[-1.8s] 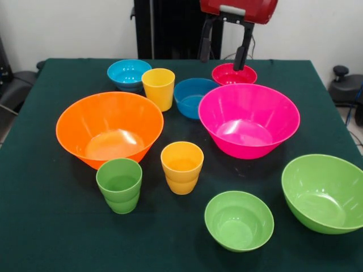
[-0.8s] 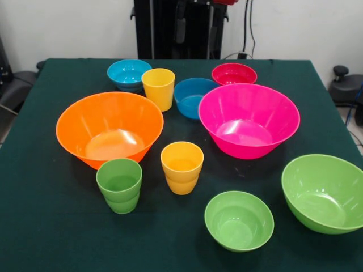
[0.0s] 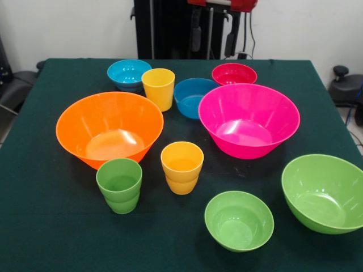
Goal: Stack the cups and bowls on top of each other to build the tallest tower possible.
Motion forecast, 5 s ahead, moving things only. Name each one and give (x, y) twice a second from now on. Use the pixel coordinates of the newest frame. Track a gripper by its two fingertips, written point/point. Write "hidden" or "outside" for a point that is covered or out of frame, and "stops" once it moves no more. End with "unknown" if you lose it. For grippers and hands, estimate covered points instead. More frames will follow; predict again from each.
gripper: (226, 57)/(201, 52) (224, 61)/(198, 57) (222, 71)/(197, 66) (223, 83)/(197, 78) (223, 94)/(196, 89) (222, 106)/(194, 101) (219, 116)/(191, 110) (218, 129)/(190, 123) (221, 145)/(192, 139) (211, 149)/(181, 143) (209, 150)/(179, 144)

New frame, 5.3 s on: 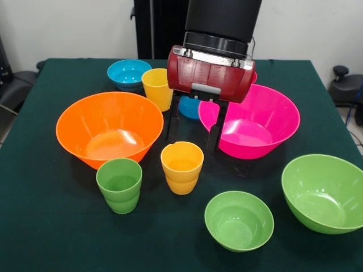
gripper: (210, 152)/(179, 145) (209, 158)/(179, 151) (204, 173)/(174, 166) (208, 174)/(178, 167) (211, 172)/(181, 165) (197, 150)/(167, 142) (173, 127)/(144, 119) (175, 123)/(147, 116) (157, 108)/(131, 100) (161, 84)/(138, 77) (178, 84)/(155, 78)

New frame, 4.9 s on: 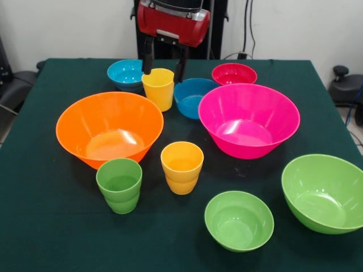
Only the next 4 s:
gripper: (174, 83)/(151, 77) (184, 86)/(161, 80) (186, 86)/(163, 80) (195, 85)/(172, 80) (212, 90)/(189, 84) (214, 90)/(191, 84) (209, 87)/(186, 81) (219, 90)/(195, 83) (246, 97)/(220, 90)

